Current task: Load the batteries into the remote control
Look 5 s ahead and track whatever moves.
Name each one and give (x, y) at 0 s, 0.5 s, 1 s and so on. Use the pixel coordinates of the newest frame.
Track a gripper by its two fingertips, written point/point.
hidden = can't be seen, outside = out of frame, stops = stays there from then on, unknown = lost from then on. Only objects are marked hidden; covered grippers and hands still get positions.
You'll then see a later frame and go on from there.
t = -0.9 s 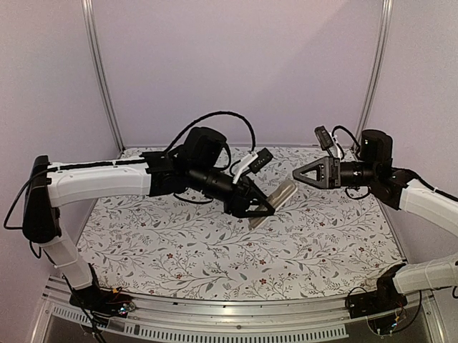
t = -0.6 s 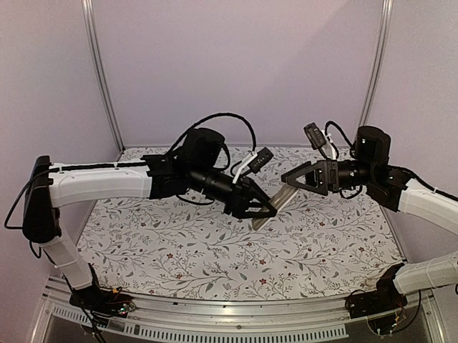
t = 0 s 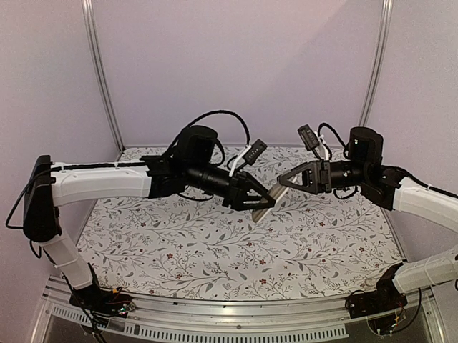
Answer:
white remote control: (273, 199) (269, 194) (273, 198) (275, 199) (275, 198) (252, 205) (231, 211) (235, 214) (234, 218) stops
robot's left gripper: (271, 196)/(273, 202) (249, 177)/(262, 188) (261, 189)/(273, 203) (271, 189)/(281, 199) (275, 192)/(280, 197) (253, 206)/(257, 209) (227, 202)/(231, 202) (231, 210)/(235, 208) (229, 215)/(235, 212) (218, 212)/(237, 205) (184, 171)/(206, 166)
robot's right gripper: (280, 181)/(278, 180) (273, 177)/(277, 180) (275, 181)/(282, 186) (275, 184)/(284, 189) (275, 183)/(284, 188) (283, 168)/(300, 181) (291, 171)/(307, 182) (290, 174)/(306, 185) (289, 174)/(305, 185) (289, 174)/(305, 185) (293, 175)/(310, 181)

